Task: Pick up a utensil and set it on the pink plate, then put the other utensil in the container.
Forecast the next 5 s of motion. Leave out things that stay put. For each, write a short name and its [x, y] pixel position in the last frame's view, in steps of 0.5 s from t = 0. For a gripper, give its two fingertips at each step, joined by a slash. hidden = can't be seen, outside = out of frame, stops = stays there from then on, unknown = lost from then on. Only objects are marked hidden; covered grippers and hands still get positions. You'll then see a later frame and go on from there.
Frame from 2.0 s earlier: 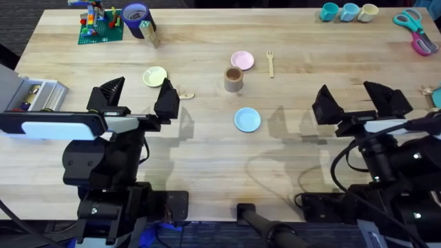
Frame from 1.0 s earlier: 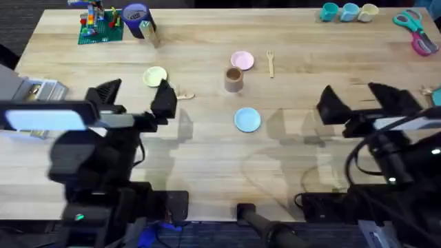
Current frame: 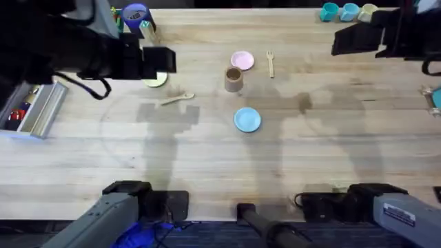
wooden fork: [271, 63] [271, 63] [271, 63] [271, 63] [271, 63] [271, 63] [271, 63] [273, 64] [275, 64] [276, 60] [268, 50]
robot's right gripper: [337, 49]/[377, 52] [335, 29]/[375, 34] [296, 16]/[334, 14] [266, 44]/[297, 43] [264, 48]/[294, 49] [264, 56]/[292, 59] [263, 61]/[290, 64] [268, 61]/[281, 63] [276, 62]/[277, 62] [275, 59]/[276, 59] [270, 43]/[270, 43]

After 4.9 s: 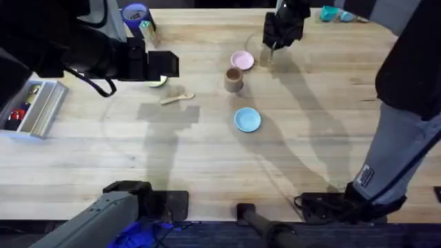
wooden fork: [273, 50] [255, 50] [248, 52] [244, 54] [243, 57] stops
robot's right gripper: [273, 45]/[274, 45] [253, 47]/[253, 47] [247, 49]/[247, 49] [240, 48]/[240, 48] [240, 54]/[240, 54] [240, 56]/[240, 56] [239, 56]/[240, 56] [239, 58]/[240, 57] [229, 63]/[250, 52] [226, 51]/[248, 39] [232, 45]/[256, 31]

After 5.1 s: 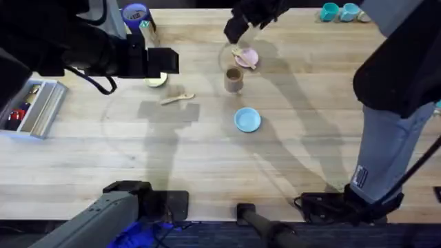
robot's left gripper: [129, 69]/[168, 68] [129, 62]/[168, 62] [129, 62]/[168, 63] [129, 60]/[168, 65] [129, 58]/[167, 66] [130, 51]/[169, 59] [154, 62]/[183, 80] [161, 70]/[182, 92] [162, 75]/[185, 93] [159, 74]/[182, 93] [159, 69]/[182, 88]
robot's right gripper: [235, 39]/[260, 26] [259, 18]/[287, 2] outside [321, 33]/[354, 11] [293, 75]/[314, 49] [280, 75]/[297, 51] [278, 77]/[293, 53] stops

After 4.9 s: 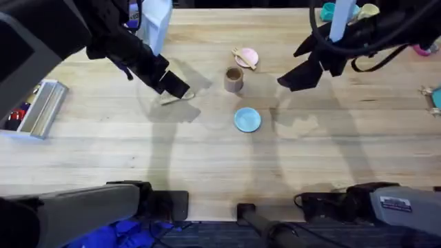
robot's left gripper: [159, 69]/[182, 88] [163, 76]/[183, 94] [167, 84]/[185, 102] [171, 85]/[186, 104] [173, 89]/[187, 108] [175, 91]/[185, 105] [176, 92]/[185, 104] [174, 92]/[182, 104] [174, 92]/[181, 104] [174, 93]/[180, 102] [177, 97]/[178, 100]

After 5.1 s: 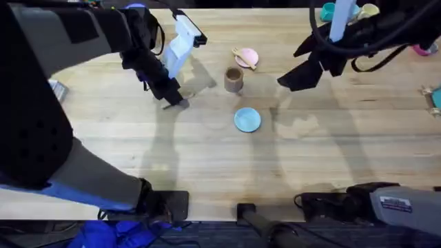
wooden spoon: [179, 101] [179, 101] [182, 97] [192, 74] [211, 55] [229, 37] [232, 33] [238, 27] [243, 24] [242, 26] [241, 36]
robot's left gripper: [178, 99]/[178, 100] [178, 99]/[178, 99] [181, 96]/[181, 96] [192, 74]/[192, 74] [215, 54]/[215, 54] [226, 39]/[226, 39] [230, 35]/[230, 35] [232, 29]/[232, 29] [239, 27]/[239, 27] [239, 26]/[239, 26] [239, 35]/[239, 35]
robot's right gripper: [278, 77]/[293, 54] [278, 77]/[293, 54] [278, 77]/[293, 54] [278, 77]/[293, 54] [278, 77]/[293, 54] [278, 80]/[293, 57] [279, 82]/[293, 58] [286, 77]/[297, 50] [282, 79]/[288, 52] stops

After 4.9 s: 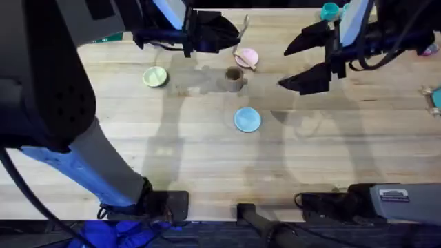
wooden spoon: [241, 34] [240, 43] [241, 45] [243, 50] [242, 59] [241, 63] [241, 66] [241, 69] stops
robot's left gripper: [239, 35]/[239, 35] [238, 44]/[238, 44] [238, 45]/[238, 45] [241, 52]/[241, 52] [241, 58]/[241, 58] [240, 63]/[240, 63] [239, 68]/[239, 68] [238, 70]/[238, 70] [238, 69]/[238, 72] [238, 66]/[238, 73] [238, 55]/[238, 75]

